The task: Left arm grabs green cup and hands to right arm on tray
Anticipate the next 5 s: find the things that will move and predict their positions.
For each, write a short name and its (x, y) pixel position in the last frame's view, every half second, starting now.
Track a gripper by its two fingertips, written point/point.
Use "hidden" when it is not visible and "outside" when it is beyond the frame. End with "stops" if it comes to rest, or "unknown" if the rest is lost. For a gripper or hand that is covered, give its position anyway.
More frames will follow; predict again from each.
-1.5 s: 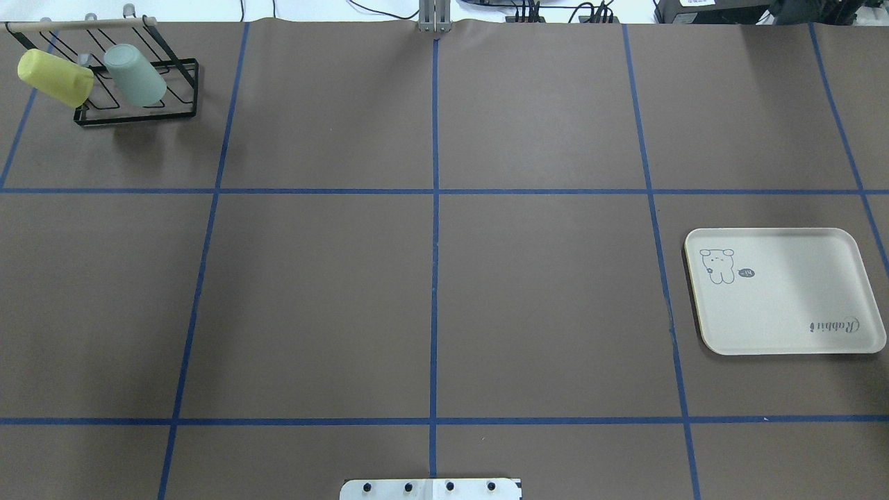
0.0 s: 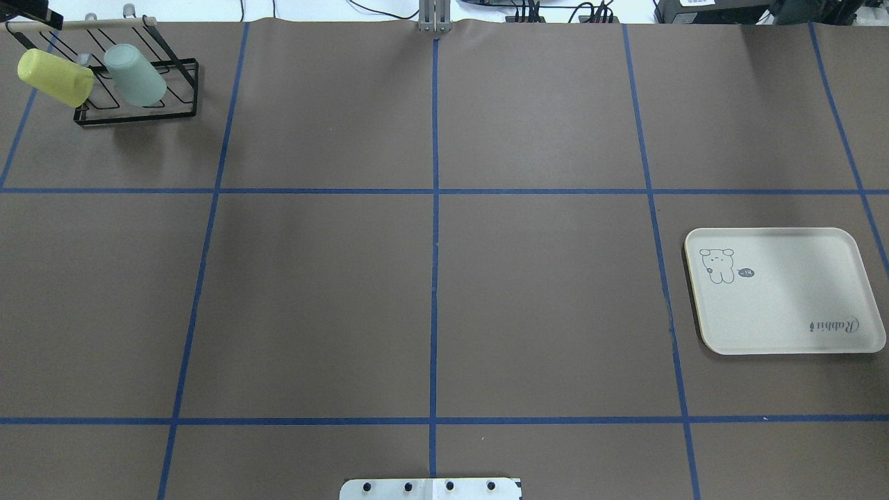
pale green cup: (135, 75) (135, 75) (135, 75) (135, 75) (136, 75) (137, 74) (128, 60) (102, 39) (77, 19) (119, 18) (209, 13)
robot's left gripper: (12, 17)/(63, 27) (83, 43)/(133, 53) (101, 61)/(150, 73) (109, 59)/(158, 71) (108, 60)/(156, 73) (112, 61)/(154, 72) (105, 47)/(139, 57) (80, 26)/(114, 35) (42, 3)/(75, 4) (94, 8)/outside (187, 9)/outside
robot's right gripper: outside outside outside outside outside outside outside outside outside (814, 99)/(863, 95) (682, 75)/(717, 92)

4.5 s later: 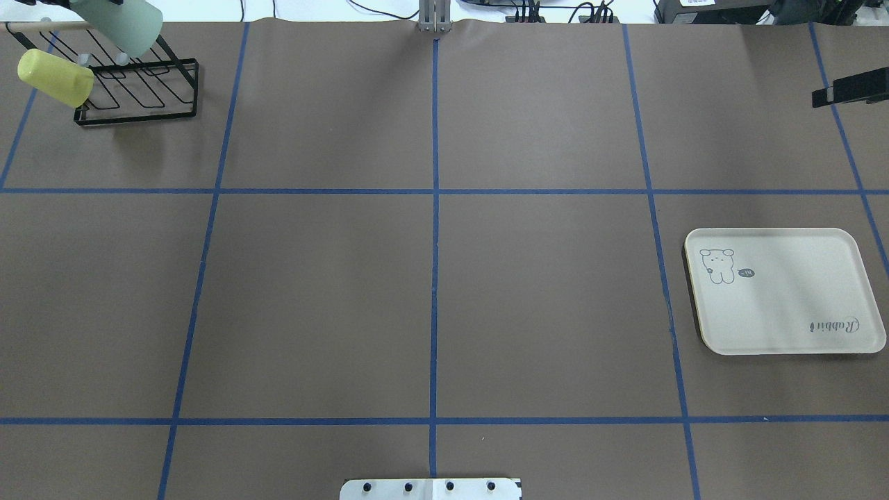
pale green cup: (118, 18) (208, 13) (276, 12) (314, 30) (332, 70) (348, 106) (357, 122) (359, 123) (365, 120) (371, 122) (375, 126)
robot's left gripper: (93, 8)/outside (186, 9)/outside (243, 14)/outside (291, 21)/outside (306, 70)/(340, 20) (312, 115)/(349, 63) (318, 125)/(355, 74) (319, 126)/(356, 74) (326, 124)/(364, 69) (331, 124)/(369, 68) (336, 130)/(376, 75)
robot's right gripper: (816, 99)/(865, 95) (683, 75)/(719, 92) (562, 82)/(578, 112) (481, 73)/(472, 117) (471, 58)/(443, 111) (470, 65)/(442, 118) (460, 73)/(433, 125) (451, 71)/(427, 120) (445, 76)/(424, 121) (437, 84)/(419, 124) (428, 93)/(415, 122)

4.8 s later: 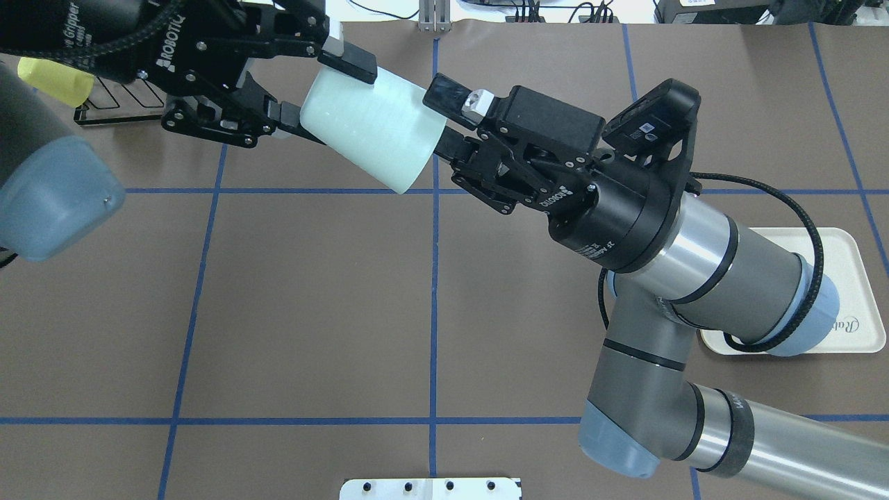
pale green cup: (374, 125) (377, 127) (380, 124) (383, 111) (404, 105) (440, 119) (504, 98) (588, 75) (720, 72) (830, 102) (866, 145)
robot's left gripper: (334, 128)/(373, 73) (337, 130)/(376, 76) (340, 128)/(381, 71) (338, 120)/(398, 37) (342, 104)/(400, 22) (343, 88)/(399, 3) (342, 80)/outside (339, 83)/(392, 2) (276, 85)/(321, 31) (119, 83)/(162, 73) outside
robot's right gripper: (432, 89)/(416, 124) (425, 97)/(414, 120) (419, 106)/(416, 112) (422, 103)/(420, 108) (441, 96)/(439, 99) (471, 111)/(470, 113) (485, 87)/(486, 89) (591, 53)/(592, 55) (713, 56)/(715, 56) (828, 96)/(831, 96) (869, 150)/(872, 150)

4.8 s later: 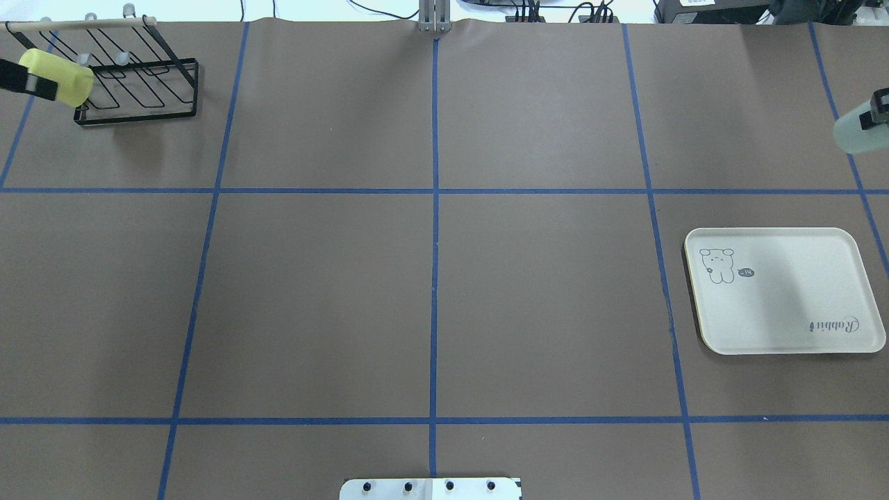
pale green cup: (874, 125) (856, 169) (836, 204) (815, 222) (791, 239) (765, 255) stops
robot's left gripper: (8, 83)/(56, 93) outside outside outside outside outside outside outside stops
robot's right gripper: (863, 122)/(866, 122) (847, 179)/(849, 178) (819, 202)/(821, 201) (795, 221)/(797, 221) (774, 240)/(777, 239) (754, 249)/(773, 243) (750, 231)/(804, 216) (815, 210)/(871, 198) outside outside outside

